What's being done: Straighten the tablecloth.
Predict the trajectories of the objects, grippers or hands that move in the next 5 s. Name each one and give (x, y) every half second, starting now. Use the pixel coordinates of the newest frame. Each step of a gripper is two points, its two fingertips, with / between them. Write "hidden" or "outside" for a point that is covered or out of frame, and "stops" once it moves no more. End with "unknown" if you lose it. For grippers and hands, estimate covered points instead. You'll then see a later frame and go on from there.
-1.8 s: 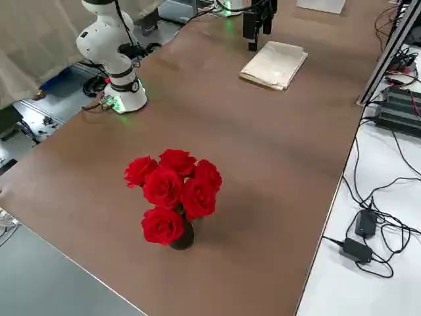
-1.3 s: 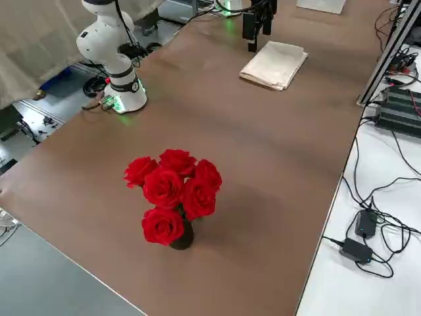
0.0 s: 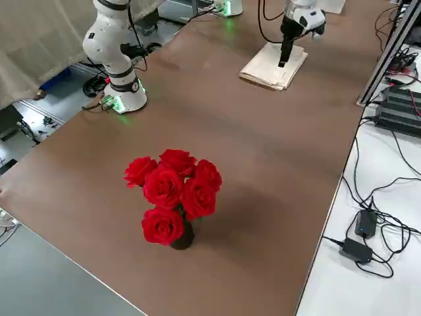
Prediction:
robot's left gripper: outside outside outside outside outside (305, 18)/(311, 16) (298, 31)/(304, 29) (298, 42)/(302, 40) (301, 49)/(305, 48) (298, 52)/(302, 50) (296, 53)/(300, 52)
robot's right gripper: (281, 65)/(283, 50) (286, 69)/(286, 54) (290, 82)/(291, 67) (290, 86)/(291, 71) (289, 89)/(294, 74) (285, 90)/(290, 76) (285, 93)/(289, 80) (285, 95)/(289, 82) (285, 93)/(289, 80) (284, 97)/(288, 84) (284, 96)/(288, 83)

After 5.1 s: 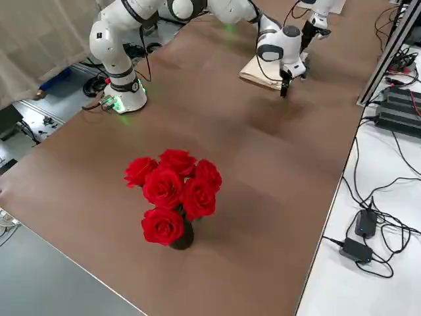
cream folded tablecloth: (274, 65) (274, 65) (273, 64) (273, 64) (272, 63) (271, 62) (269, 62) (268, 61) (264, 60) (260, 61) (256, 61)
robot's left gripper: (296, 53)/(299, 52) (297, 53)/(297, 53) (293, 49)/(293, 49) (288, 44)/(289, 44) (280, 39)/(280, 39) (274, 35)/(274, 35) (264, 32)/(265, 32) (253, 27)/(253, 27) (246, 26)/(246, 26) (241, 27)/(241, 27) (236, 25)/(242, 25)

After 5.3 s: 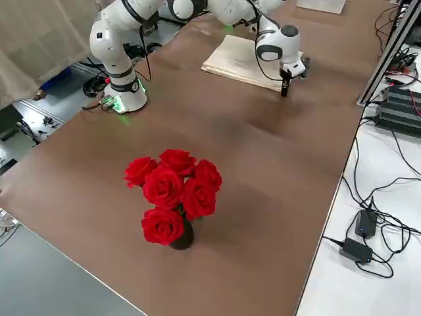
robot's left gripper: (235, 24)/(246, 23) (265, 14)/(275, 12) outside outside outside outside outside outside outside stops
robot's right gripper: (286, 94)/(288, 86) (286, 95)/(288, 86) (289, 96)/(292, 83) (290, 92)/(295, 78) (283, 84)/(289, 70) (269, 85)/(276, 70) (258, 88)/(269, 74) (251, 88)/(259, 74) (244, 86)/(251, 72) (242, 85)/(248, 71) (241, 84)/(247, 69)

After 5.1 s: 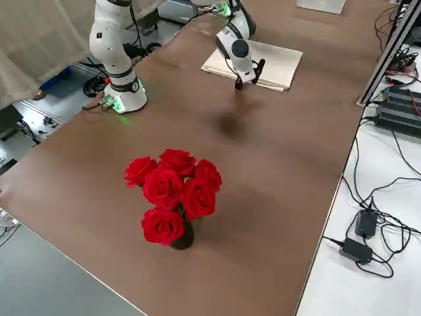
robot's right gripper: (240, 84)/(246, 69) (242, 83)/(247, 72) (244, 81)/(247, 73) (244, 81)/(247, 74) (247, 83)/(250, 77) (248, 85)/(251, 78) (248, 84)/(252, 75) (247, 82)/(251, 74) (248, 81)/(250, 75) stops

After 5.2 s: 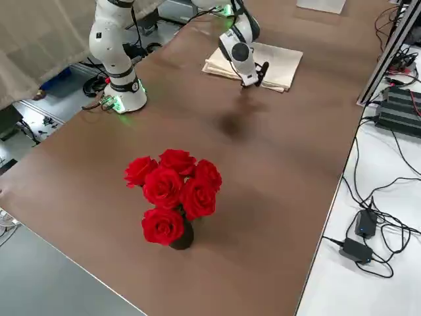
cream folded tablecloth: (255, 63) (254, 66) (254, 68) (252, 71) (250, 74) (248, 77) (246, 80) (243, 83) (239, 86) (236, 90) (232, 92)
robot's right gripper: (249, 80)/(250, 79) (250, 83)/(251, 81) (249, 86)/(249, 85) (247, 90)/(247, 89) (245, 93)/(245, 92) (243, 96)/(243, 94) (239, 98)/(239, 97) (235, 102)/(235, 100) (230, 106)/(231, 104) (227, 108)/(227, 107) (225, 110)/(225, 108)

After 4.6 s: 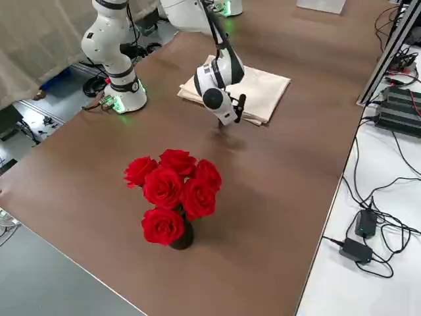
cream folded tablecloth: (235, 90) (232, 92) (229, 94) (227, 97) (224, 100) (222, 103) stops
robot's right gripper: (227, 108)/(227, 107) (224, 110)/(225, 109) (221, 113)/(222, 111) (217, 117)/(218, 115) (216, 120)/(219, 107) (217, 125)/(220, 107) (220, 121)/(223, 102) (220, 121)/(223, 102) (220, 125)/(223, 106) stops

